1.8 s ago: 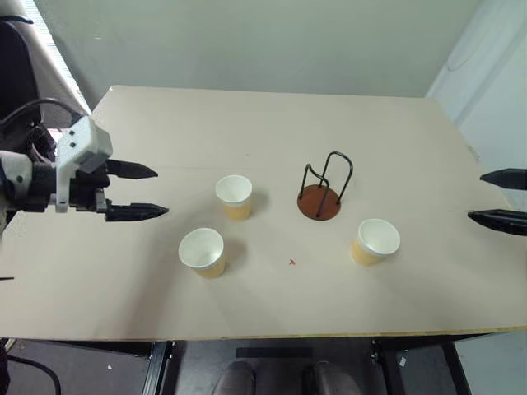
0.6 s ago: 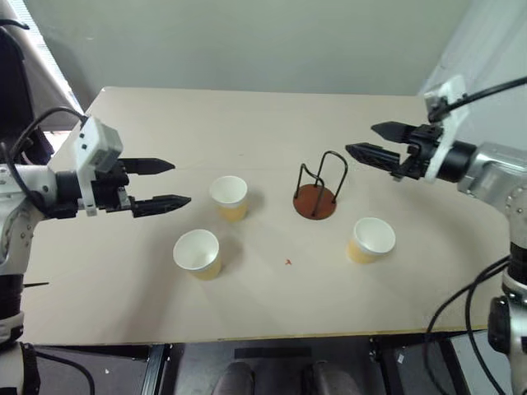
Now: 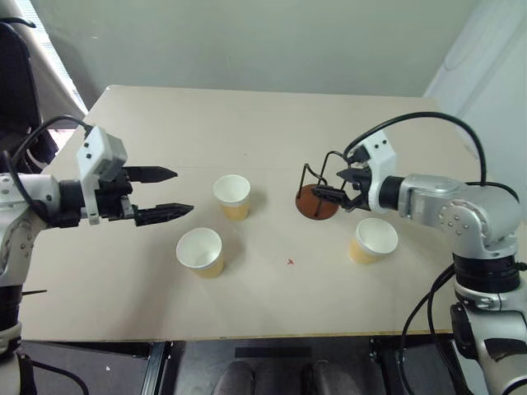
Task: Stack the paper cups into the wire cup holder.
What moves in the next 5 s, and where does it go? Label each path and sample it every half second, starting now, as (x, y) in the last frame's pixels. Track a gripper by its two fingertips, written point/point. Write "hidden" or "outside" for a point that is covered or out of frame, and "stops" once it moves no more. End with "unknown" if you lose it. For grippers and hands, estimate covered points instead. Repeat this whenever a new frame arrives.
wire cup holder with brown base: (320, 189) (324, 186) (313, 214) (301, 242) (294, 259) stops
yellow paper cup: (373, 241) (373, 241) hidden hidden hidden (373, 241) (373, 241) (373, 241) (371, 236) (348, 224) (315, 218)
left gripper: (178, 174)/(194, 207) (175, 177)/(193, 209) (176, 178)/(192, 210) (176, 179)/(192, 212) (181, 189)/(191, 225) (191, 204)/(191, 247) (195, 205)/(195, 247) (195, 205)/(195, 247) (194, 206)/(195, 247) stops
right gripper: (336, 174)/(311, 190) (321, 175)/(318, 180) (316, 208)/(314, 214) (311, 241)/(311, 249) (309, 260)/(309, 268) (308, 247)/(312, 261) (354, 229)/(358, 249) (376, 233)/(378, 252) (373, 235)/(370, 250) (359, 225)/(351, 240) (334, 213)/(327, 233)

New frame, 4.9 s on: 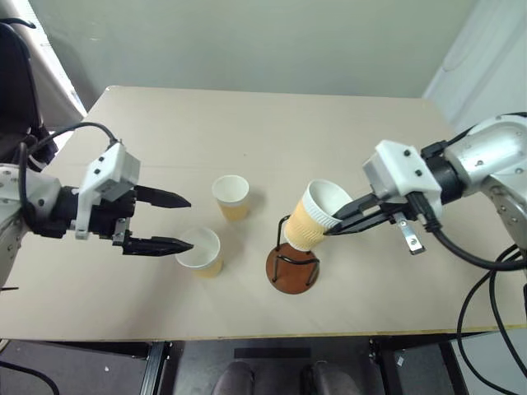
yellow paper cup: (317, 215) (308, 231) (299, 247) (295, 253) (293, 253) (295, 253) (297, 253) stops
yellow paper cup: (201, 253) (201, 253) (201, 253) (200, 253) (199, 253) (205, 248) (233, 223) (272, 202) (289, 217) (290, 231) (293, 235)
left gripper: (192, 205)/(194, 246) (182, 210)/(184, 251) (173, 215)/(175, 256) (174, 215)/(179, 253) (197, 218)/(202, 249) (212, 222)/(215, 238) (241, 197)/(244, 205) (282, 170)/(286, 182) (302, 189)/(305, 200) (304, 205)/(302, 217) (309, 200)/(299, 228)
right gripper: (332, 216)/(323, 234) (345, 200)/(345, 231) (357, 184)/(367, 229) (375, 181)/(393, 236) (365, 199)/(374, 256) (363, 199)/(370, 256) (369, 194)/(375, 249) (377, 189)/(380, 242) (377, 191)/(378, 245) (375, 191)/(375, 245) (374, 193)/(373, 247)

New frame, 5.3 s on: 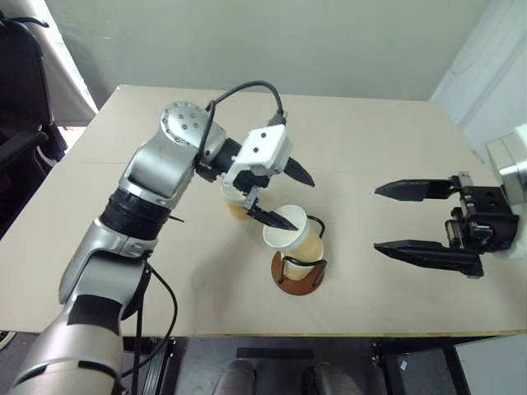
yellow paper cup: (293, 235) (299, 244) (303, 250) stops
yellow paper cup: (240, 197) (240, 197) (240, 197) (241, 197) (242, 196) (260, 193) (305, 186) (305, 224) (301, 223) (302, 236) (304, 244)
left gripper: (315, 186)/(298, 230) (320, 182)/(308, 225) (300, 165)/(295, 206) (237, 149)/(246, 179) (242, 169)/(247, 187) (264, 168)/(268, 176) (316, 148)/(321, 161) (324, 193)/(325, 204) (318, 195)/(319, 206) (317, 204)/(310, 224) (288, 197)/(277, 229)
right gripper: (375, 192)/(373, 246) (372, 191)/(370, 246) (371, 191)/(369, 244) (372, 191)/(370, 244) (370, 194)/(368, 247) (372, 193)/(370, 247) (376, 191)/(375, 244) (385, 196)/(381, 249) (385, 198)/(381, 252) (384, 198)/(380, 251) (390, 197)/(386, 246)

